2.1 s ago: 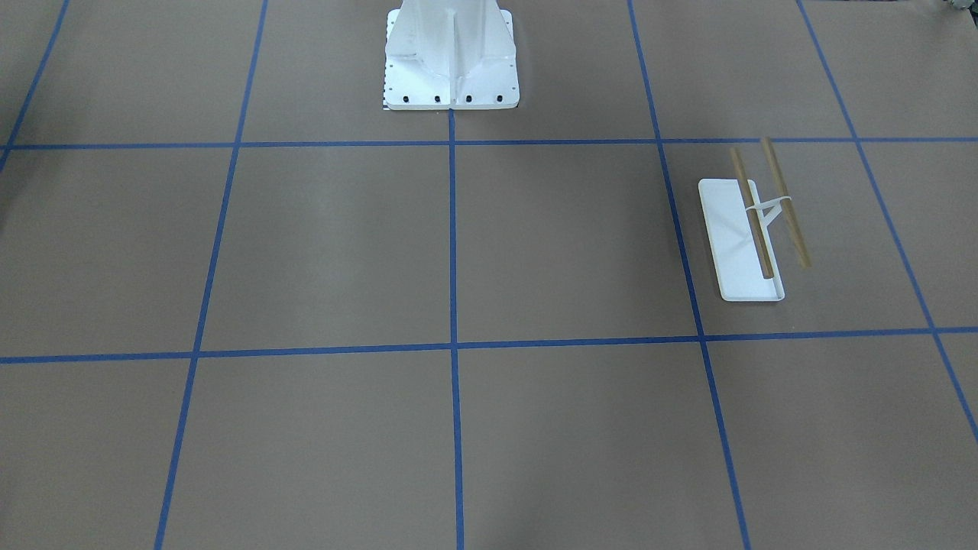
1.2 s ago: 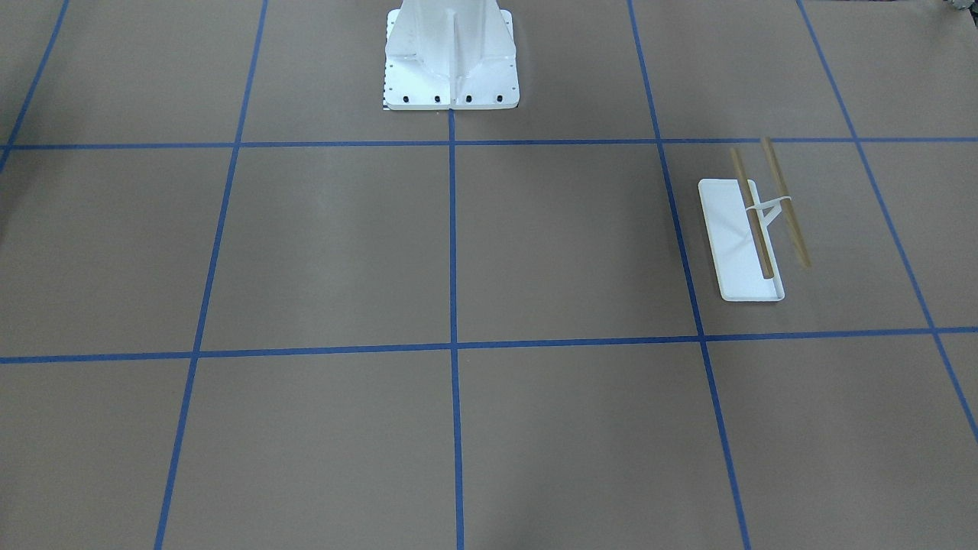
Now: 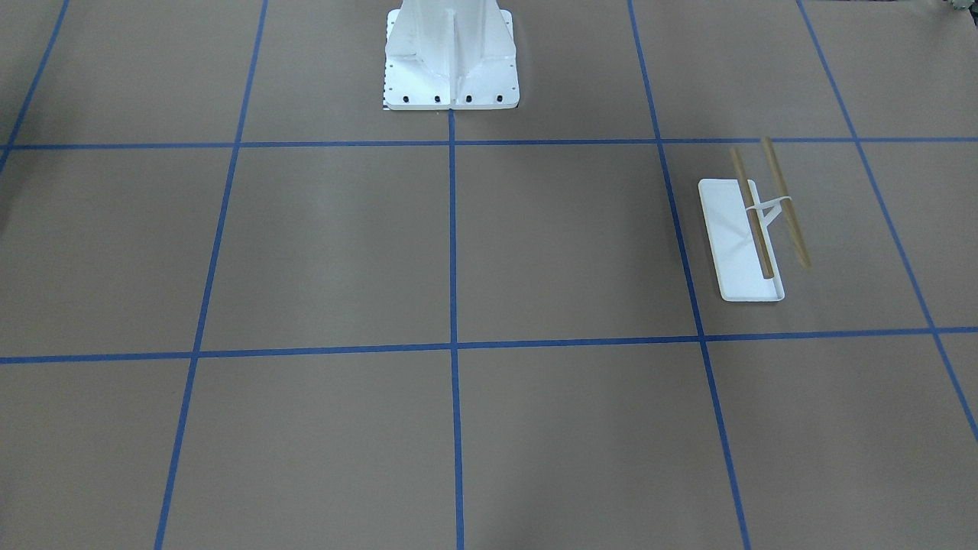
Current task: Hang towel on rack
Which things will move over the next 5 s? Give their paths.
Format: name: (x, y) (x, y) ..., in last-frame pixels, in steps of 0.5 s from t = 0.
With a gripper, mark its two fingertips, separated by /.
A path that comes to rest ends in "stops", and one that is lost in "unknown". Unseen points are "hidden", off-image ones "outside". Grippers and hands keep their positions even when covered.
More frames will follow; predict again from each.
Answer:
grey and blue towel: hidden hidden hidden hidden hidden (185, 306) (297, 279) (376, 258) (405, 246) (424, 239) (432, 236)
robot's left gripper: outside outside outside outside outside/(976, 230) (898, 274)/(838, 251) (694, 257)/(656, 265) (543, 234)/(509, 252) (492, 223)/(467, 249) (478, 219)/(456, 248) (467, 209)/(444, 237)
robot's right gripper: outside outside outside outside outside (135, 253)/(134, 254) (261, 209)/(260, 209) (366, 173)/(365, 174) (402, 161)/(401, 162) (418, 163)/(417, 164) (424, 159)/(423, 160)

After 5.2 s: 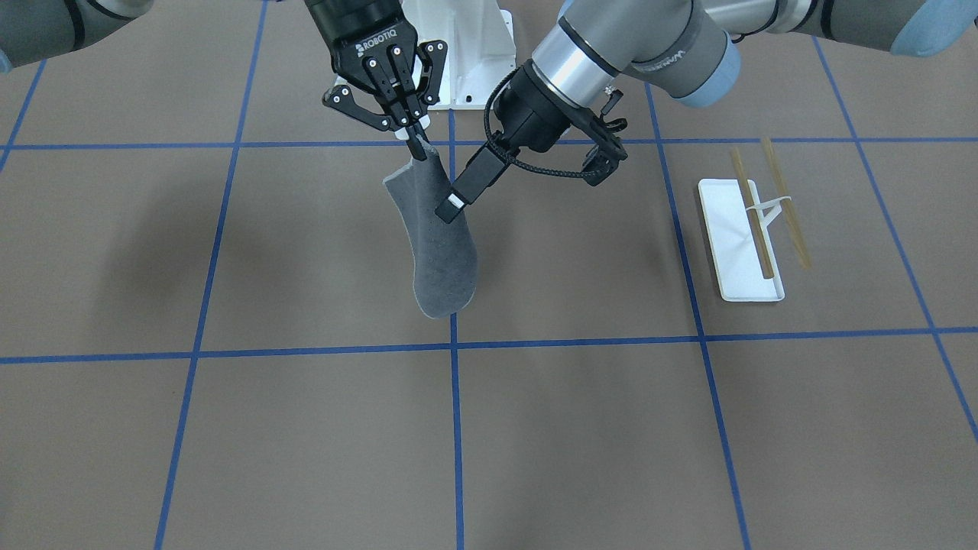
grey and blue towel: (436, 235) (437, 237) (439, 239) (453, 237) (507, 228) (561, 218) (633, 220) (710, 225) (763, 231) (754, 239) (749, 244)
robot's left gripper: (458, 201)/(434, 228) (445, 195)/(421, 220) (427, 211)/(421, 217) (436, 230)/(436, 230) (482, 248)/(482, 248) (542, 208)/(542, 208) (647, 193)/(646, 192) (737, 194)/(736, 194) (782, 194)/(781, 194) (824, 213)/(801, 203) (874, 227)/(835, 211)
robot's right gripper: (425, 159)/(424, 159) (426, 158)/(425, 158) (429, 155)/(428, 155) (436, 149)/(404, 168) (376, 156)/(302, 198) (282, 254)/(201, 294) (138, 337)/(51, 377) outside outside outside outside

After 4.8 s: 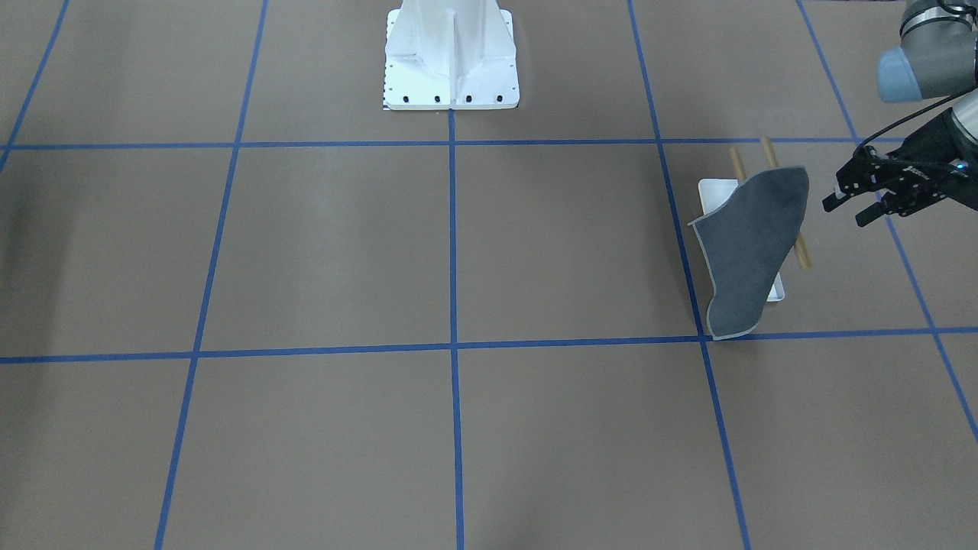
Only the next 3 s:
robot's left gripper: (851, 223)/(819, 210) (933, 235)/(882, 219) outside outside stops

